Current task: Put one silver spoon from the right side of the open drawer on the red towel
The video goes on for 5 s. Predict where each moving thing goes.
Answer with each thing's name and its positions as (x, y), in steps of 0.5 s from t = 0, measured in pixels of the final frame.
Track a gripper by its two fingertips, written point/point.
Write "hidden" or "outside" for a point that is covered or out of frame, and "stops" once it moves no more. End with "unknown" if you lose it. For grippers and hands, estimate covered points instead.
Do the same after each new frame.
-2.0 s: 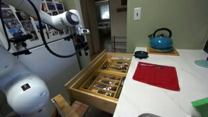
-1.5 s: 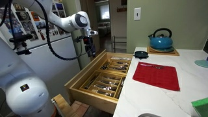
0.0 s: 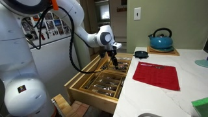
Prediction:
gripper: (117, 69)/(114, 65) (118, 70)/(115, 66) (123, 75)/(120, 71) (125, 77)/(122, 73) (126, 77)/(123, 75) (126, 77)/(124, 75) (127, 77)/(125, 75) (127, 77)/(125, 75) (125, 79)/(124, 77) (125, 79)/(125, 79) (125, 77)/(124, 77)

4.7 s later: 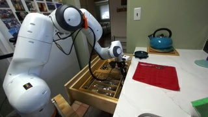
large silver spoon: (122, 85) (122, 84) (122, 78) (121, 70) (122, 64) (129, 64) (133, 63) (136, 64) (142, 66) (145, 67) (148, 67)
gripper: (125, 79)/(125, 79) (124, 75)/(124, 75) (125, 68)/(124, 68) (123, 59)/(123, 59) (129, 52)/(129, 52) (137, 51)/(137, 51) (139, 51)/(139, 51) (144, 52)/(144, 52) (153, 55)/(153, 55) (159, 60)/(160, 60) (163, 63)/(164, 63)

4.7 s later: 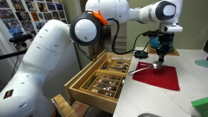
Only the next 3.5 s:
large silver spoon: (146, 68) (148, 66) (150, 66) (153, 67) (154, 68) (154, 69) stops
gripper: (161, 62)/(161, 62) (164, 63)/(165, 63) (166, 66)/(167, 66) (168, 69)/(168, 69) (168, 70)/(168, 70) (167, 69)/(171, 70) (163, 60)/(175, 60) (154, 46)/(164, 43)

